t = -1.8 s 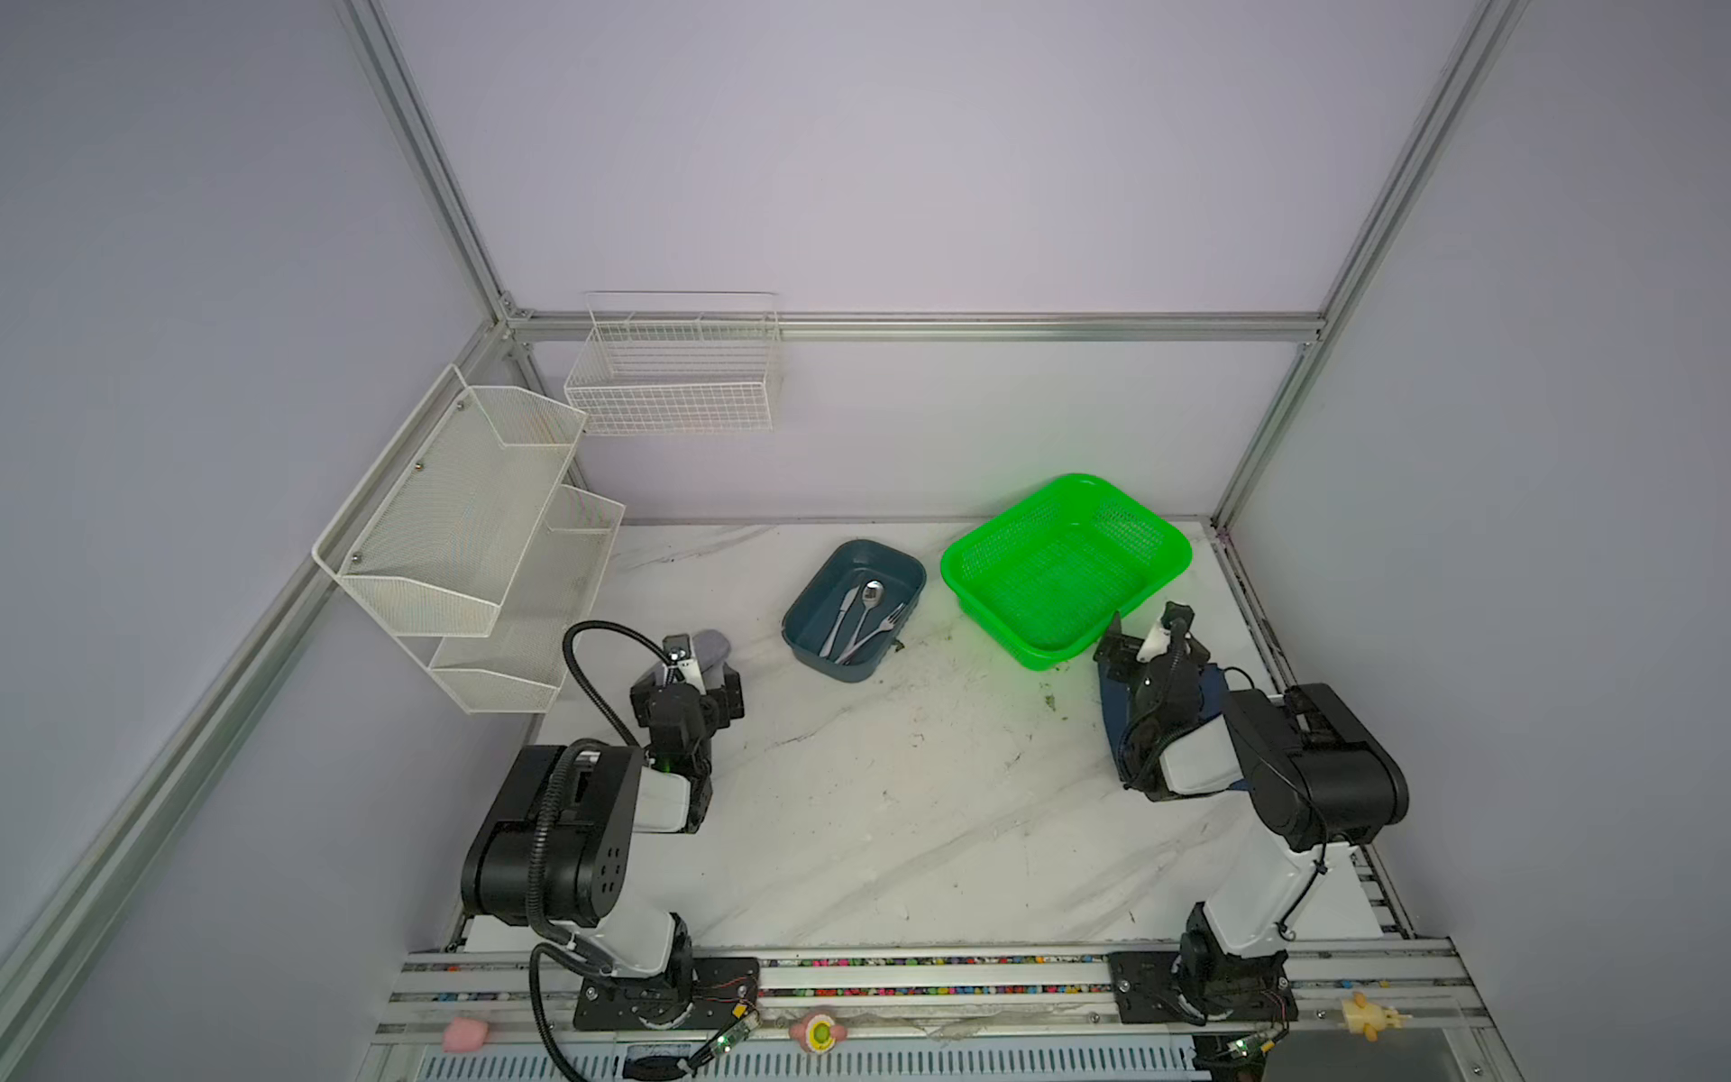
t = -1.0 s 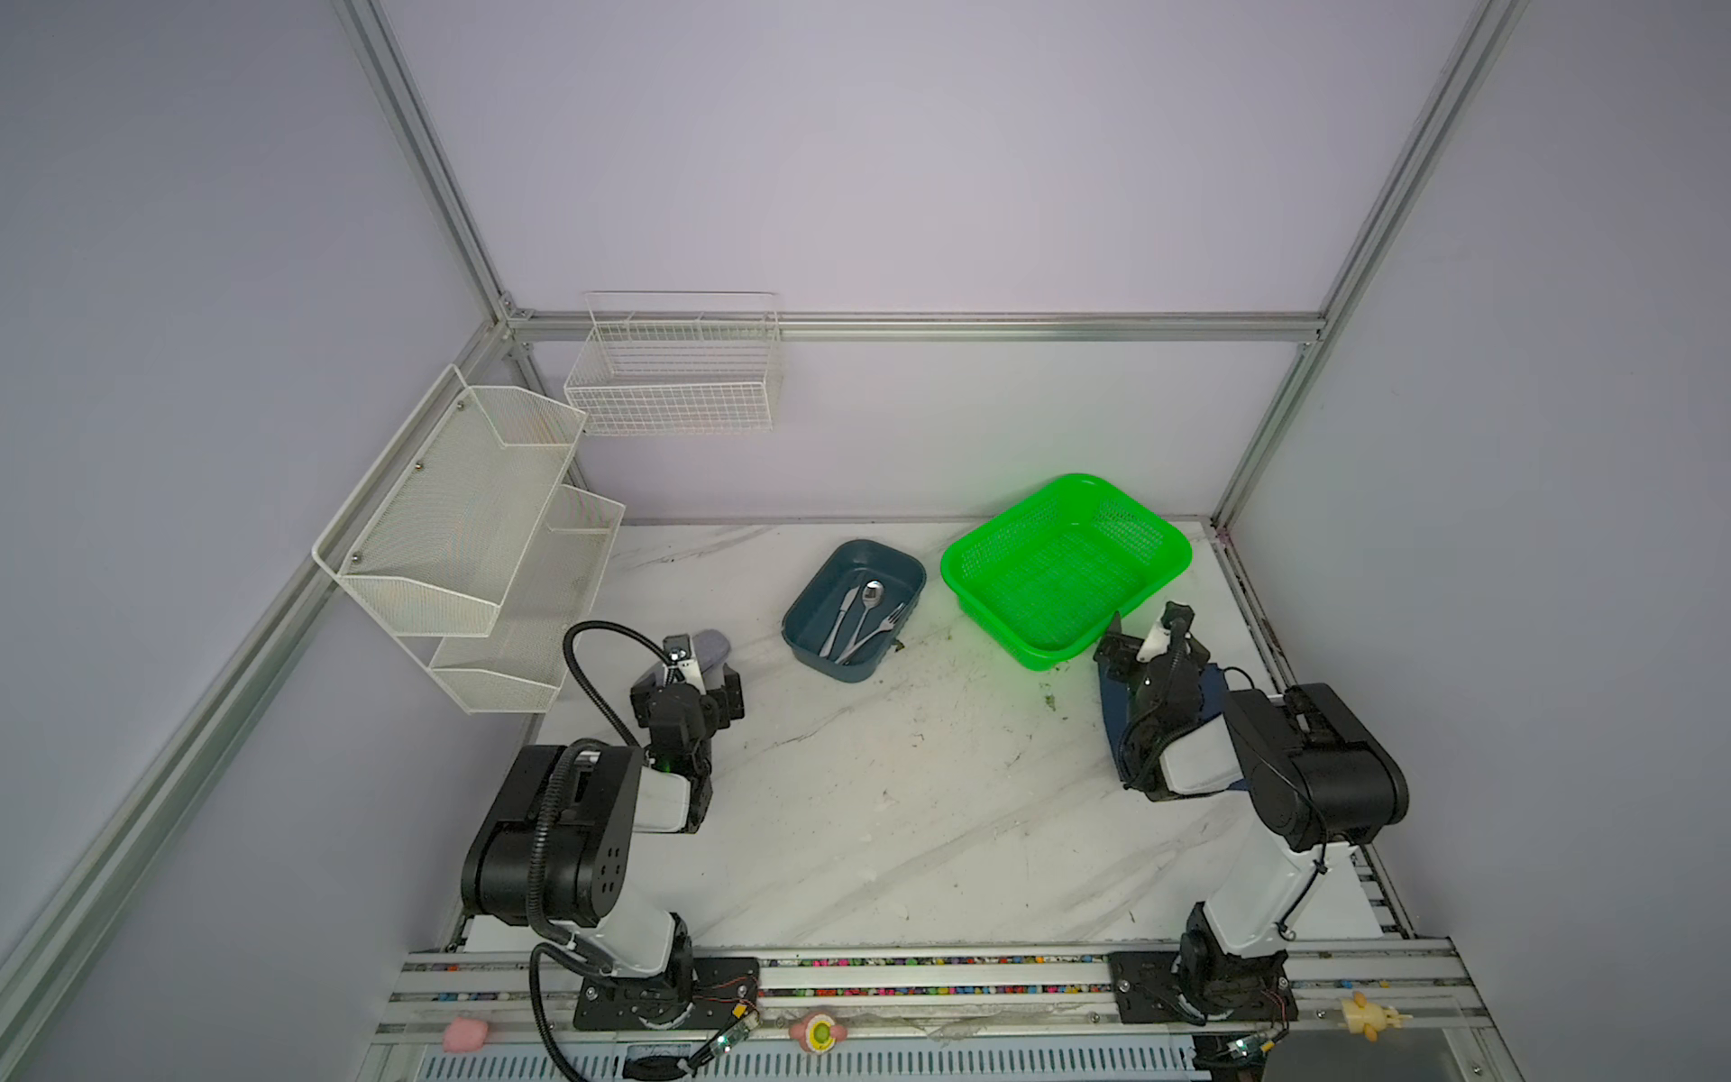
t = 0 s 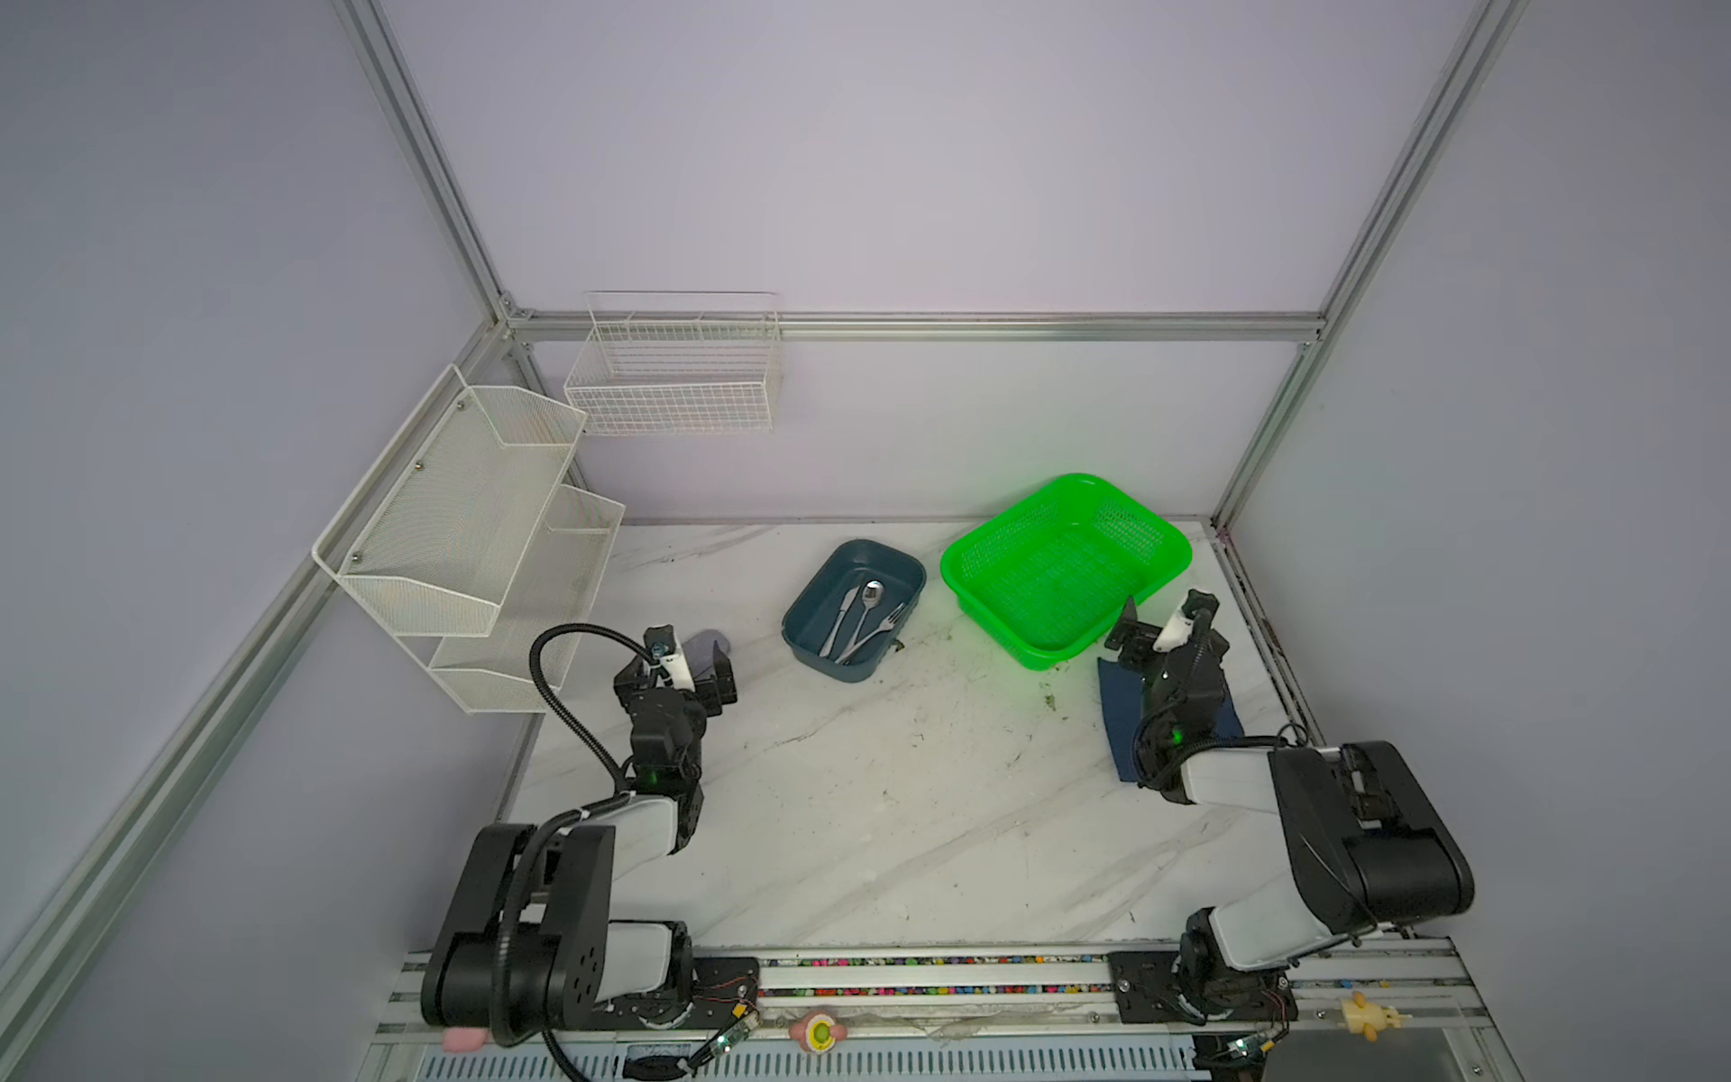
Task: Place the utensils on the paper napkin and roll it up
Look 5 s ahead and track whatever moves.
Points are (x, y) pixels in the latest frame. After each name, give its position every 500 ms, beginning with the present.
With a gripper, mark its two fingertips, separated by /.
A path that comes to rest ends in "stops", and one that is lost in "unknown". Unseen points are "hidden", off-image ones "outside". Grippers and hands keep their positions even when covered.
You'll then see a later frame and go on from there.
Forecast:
dark blue paper napkin: (1177, 725) (1177, 725) (1168, 728) (1155, 733) (1141, 738) (1063, 760) (955, 790) (936, 792) (925, 793) (933, 787) (946, 780)
robot's left gripper: (645, 655)/(715, 646) (648, 665)/(715, 645) (679, 702)/(740, 681) (704, 715)/(760, 696) (722, 716)/(775, 699) (741, 723)/(790, 708) (753, 722)/(796, 705) (822, 751)/(852, 742) (852, 780)/(881, 773) (851, 783)/(877, 775) (860, 768)/(889, 757)
robot's right gripper: (1130, 599)/(1197, 616) (1184, 608)/(1236, 645) (1152, 662)/(1183, 695) (1139, 689)/(1167, 716) (1104, 709)/(1132, 733) (1026, 738)/(1054, 755) (924, 780)/(953, 782) (904, 758)/(936, 758) (934, 766)/(964, 772) (956, 769)/(987, 779) (974, 755)/(1005, 765)

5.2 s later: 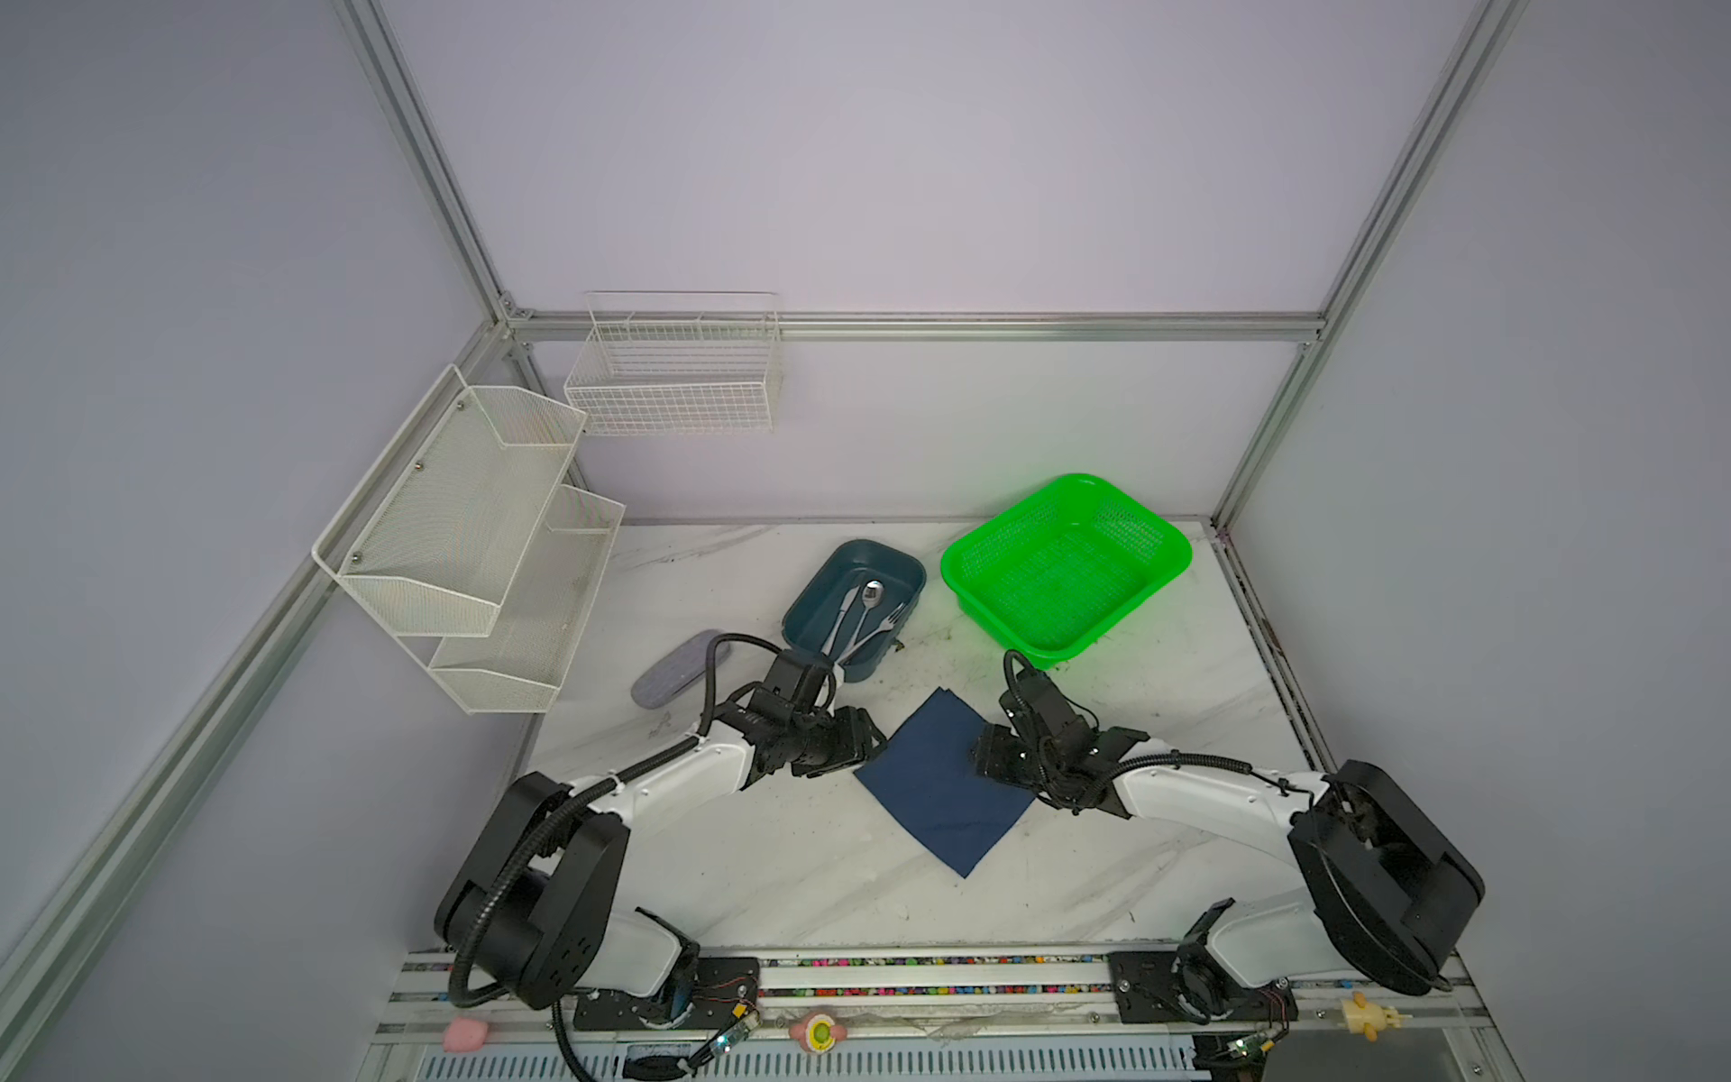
teal plastic bin: (852, 609) (852, 609) (853, 609) (857, 609) (844, 649) (806, 711) (798, 731) (795, 742) (794, 749) stops
metal fork: (871, 636) (871, 636) (871, 636) hidden (855, 676) (817, 741) (809, 760) (808, 770) stops
metal spoon: (860, 619) (860, 619) (861, 619) (863, 619) (847, 655) (806, 717) (798, 736) (796, 749) (797, 757) stops
metal knife: (838, 622) (838, 622) hidden hidden (828, 655) (784, 717) (778, 734) (776, 747) (776, 757) (776, 767) (768, 771)
robot's left gripper: (852, 754)/(885, 743) (839, 720)/(879, 715) (858, 661)/(900, 663) (854, 654)/(895, 657) (822, 701)/(864, 699) (786, 771)/(828, 755) (807, 796)/(845, 776) (791, 740)/(829, 732) (791, 762)/(821, 757) (819, 764)/(848, 757) (804, 738)/(837, 728)
robot's right gripper: (967, 749)/(999, 758) (942, 758)/(970, 767) (950, 748)/(979, 759) (945, 738)/(975, 750) (951, 726)/(982, 739) (954, 725)/(986, 737) (949, 718)/(980, 730) (935, 703)/(966, 714) (889, 701)/(916, 710) (859, 705)/(879, 714) (831, 695)/(850, 704)

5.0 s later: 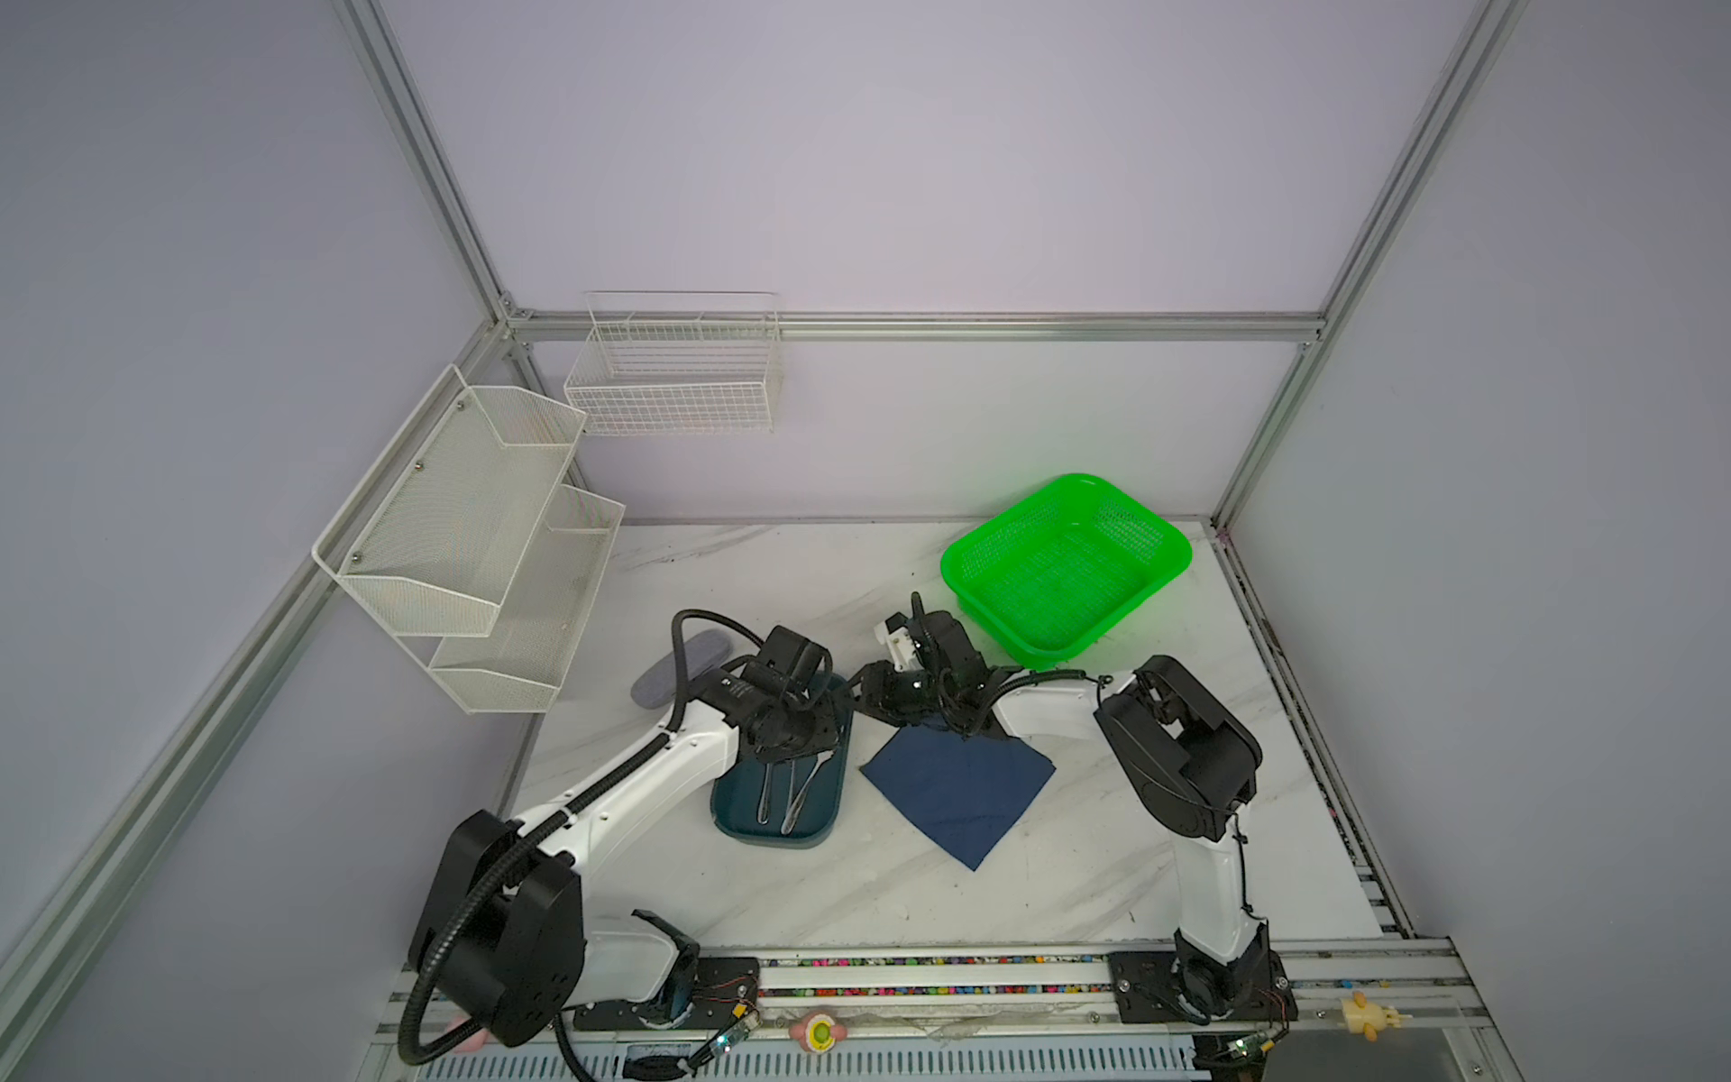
metal fork: (809, 782) (814, 776) (809, 779) (806, 779) (806, 779) (804, 777) (803, 776) (807, 769) (820, 756) (841, 743) (922, 736)
robot's left gripper: (807, 740)/(839, 731) (787, 752)/(816, 748) (800, 769)/(823, 770) (804, 773)/(823, 775) (806, 774)/(818, 775) (804, 774)/(812, 774) (808, 773)/(810, 774) (808, 759)/(809, 759) (799, 753)/(801, 753) (843, 726)/(844, 726) (930, 721)/(931, 721)
robot's right gripper: (832, 697)/(849, 705) (891, 680)/(916, 686) (945, 708)/(976, 714) (950, 709)/(983, 715) (942, 720)/(973, 727) (946, 721)/(978, 729) (946, 725)/(978, 733) (946, 725)/(978, 732) (964, 706)/(997, 717) (1005, 698)/(1036, 715) (1014, 714)/(1045, 731)

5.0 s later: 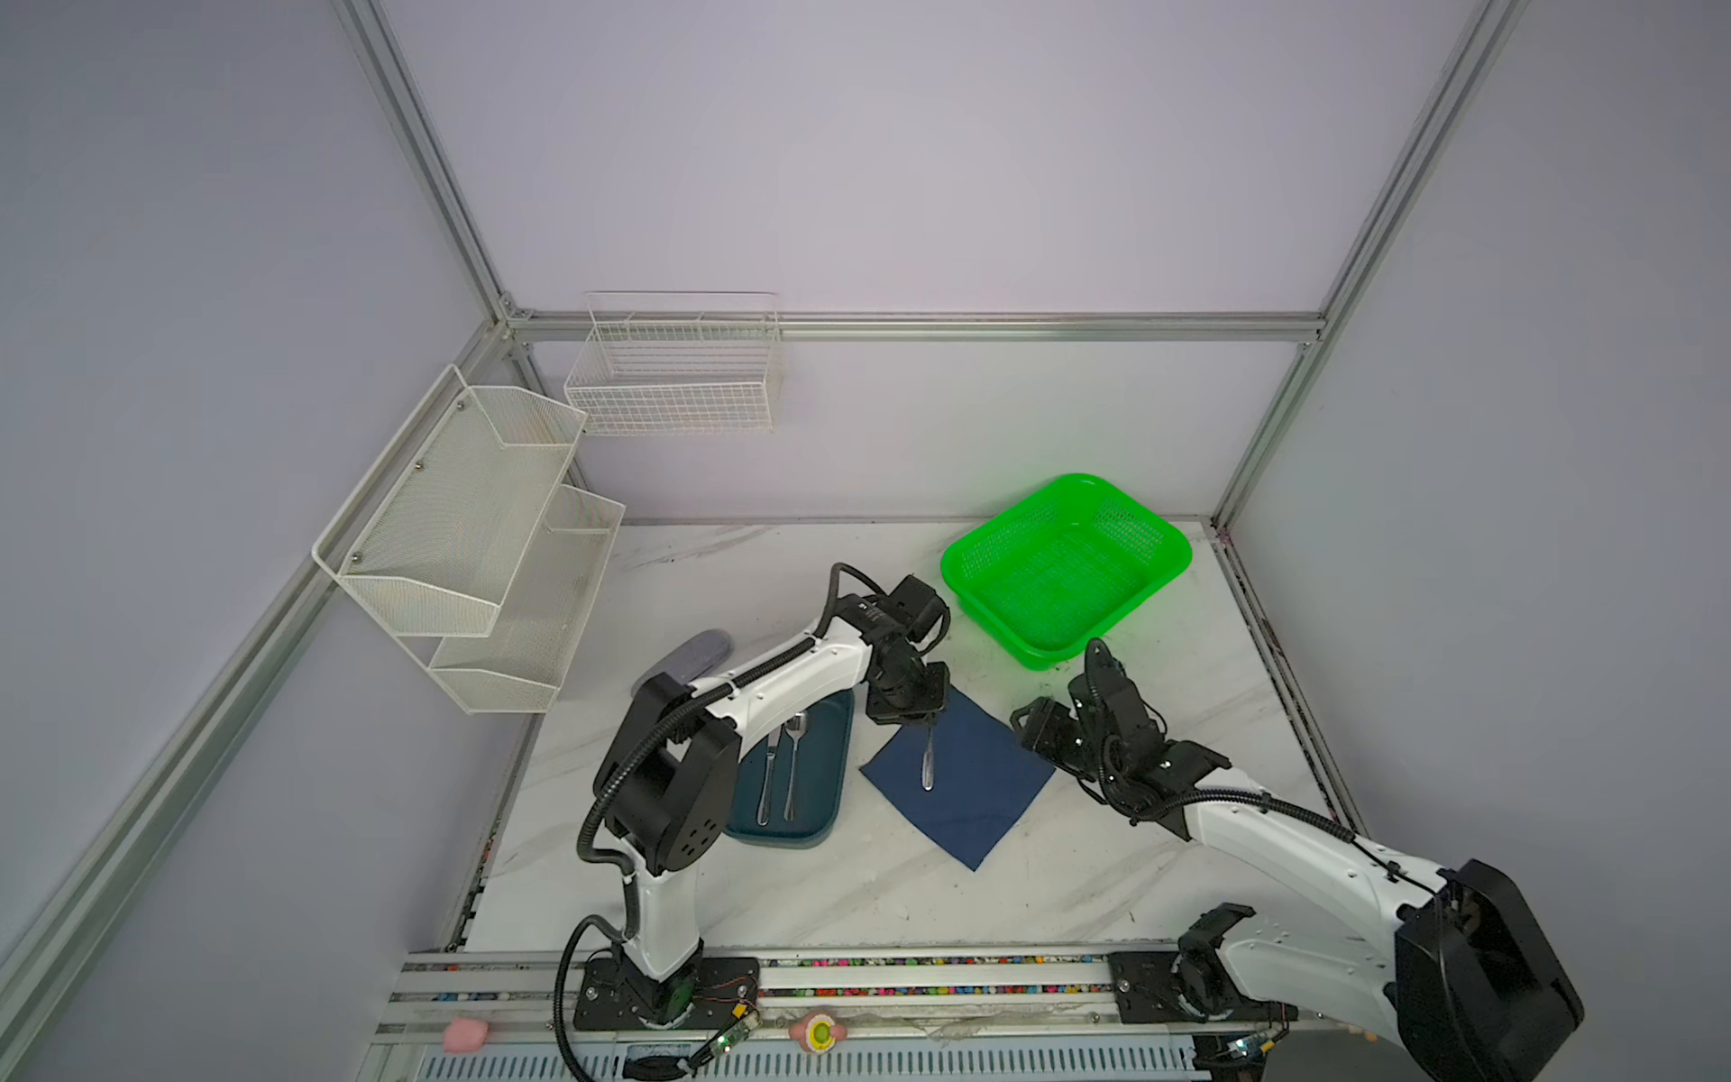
metal fork: (928, 736) (963, 749) stops
robot's left gripper: (935, 722)/(935, 722) (967, 741)/(968, 741) (968, 748)/(969, 748) (973, 755)/(977, 754) (975, 753)/(978, 752) (968, 745)/(979, 743) (950, 687)/(975, 684) (836, 684)/(869, 678) (772, 714)/(800, 702) (785, 733)/(804, 725) (779, 765)/(798, 759)
robot's right gripper: (1014, 715)/(1044, 732) (1018, 725)/(1048, 742) (1020, 727)/(1050, 743) (1017, 729)/(1047, 745) (1017, 729)/(1046, 745) (1017, 727)/(1046, 743) (1032, 688)/(1062, 701) (987, 683)/(1006, 689) (912, 688)/(936, 687) (854, 732)/(886, 727) (842, 749)/(876, 747)

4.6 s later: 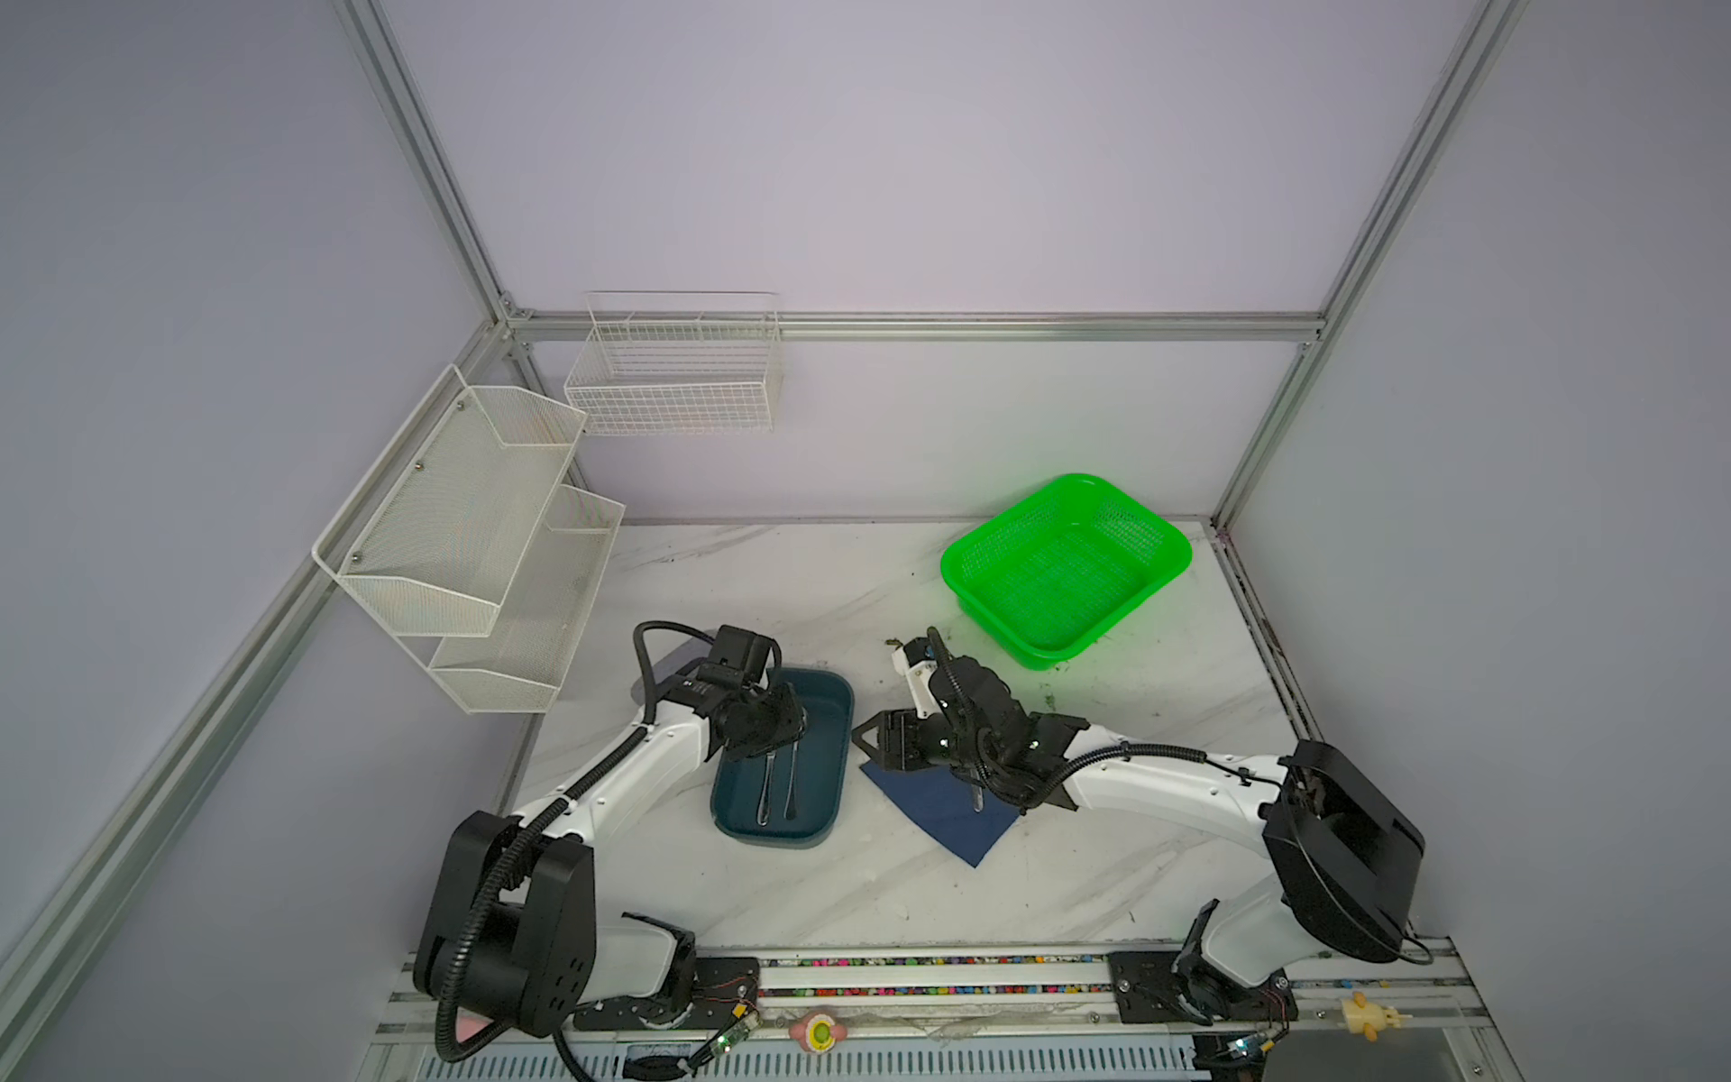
robot's left gripper: (785, 733)/(803, 725) (778, 772)/(796, 766) (785, 759)/(799, 754) (792, 762)/(804, 761) (794, 759)/(803, 758) (797, 756)/(801, 756) (795, 747)/(803, 746) (801, 747)/(802, 747) (801, 735)/(802, 735) stops
robot's right gripper: (852, 736)/(884, 732) (840, 752)/(875, 750) (841, 755)/(877, 753) (843, 756)/(880, 755) (843, 756)/(880, 754) (843, 754)/(880, 752) (844, 752)/(882, 750) (845, 750)/(882, 748) (850, 746)/(888, 744) (857, 736)/(895, 736) (881, 718)/(922, 722)

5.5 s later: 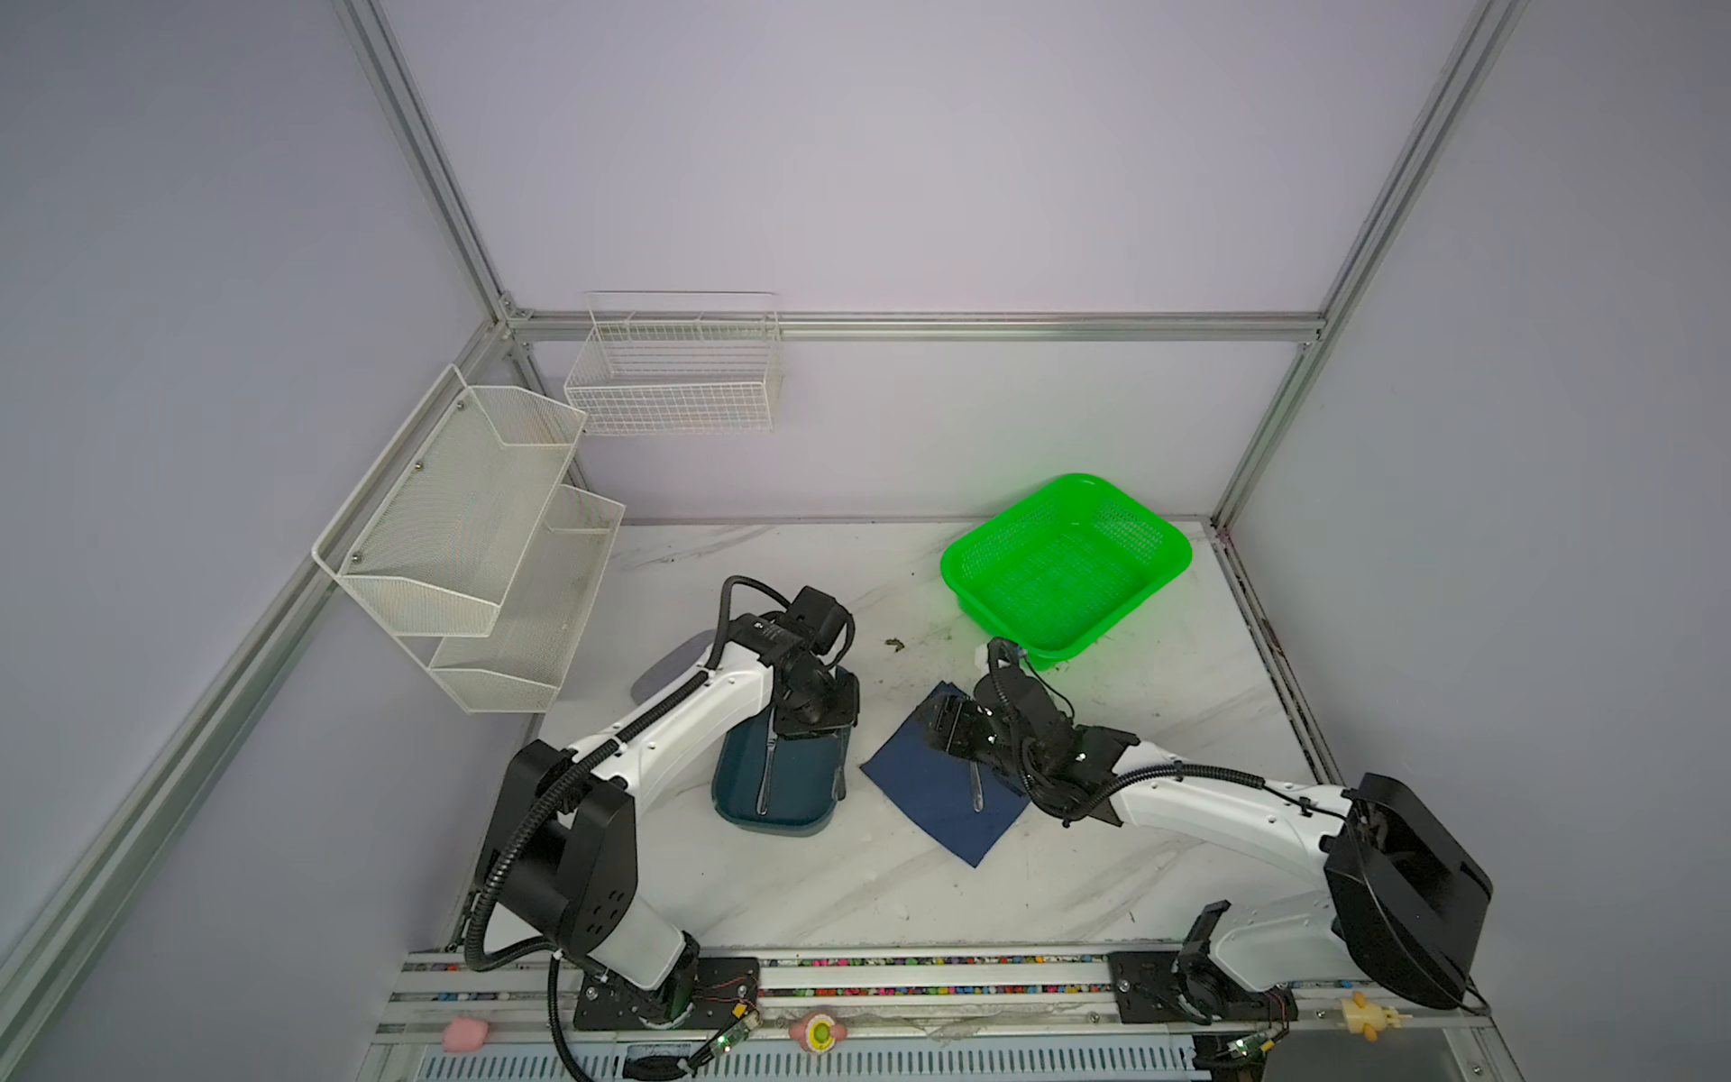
metal spoon: (841, 747) (912, 749) (946, 752) (957, 752) stops
robot's left gripper: (844, 730)/(846, 730) (915, 735)/(916, 735) (946, 743)/(947, 743) (962, 744)/(963, 744) (963, 742)/(964, 741) (961, 745)/(963, 744) (959, 746)/(965, 744) (957, 746)/(963, 744) (952, 745)/(961, 744) (937, 704)/(949, 703) (878, 694)/(893, 692)
robot's right gripper: (917, 710)/(956, 723) (951, 707)/(987, 726) (973, 715)/(1007, 736) (975, 723)/(1008, 744) (976, 723)/(1009, 745) (977, 723)/(1010, 744) (979, 723)/(1012, 745) (979, 723)/(1012, 745) (980, 723)/(1014, 745) (1003, 684)/(1039, 708) (1015, 675)/(1045, 697)

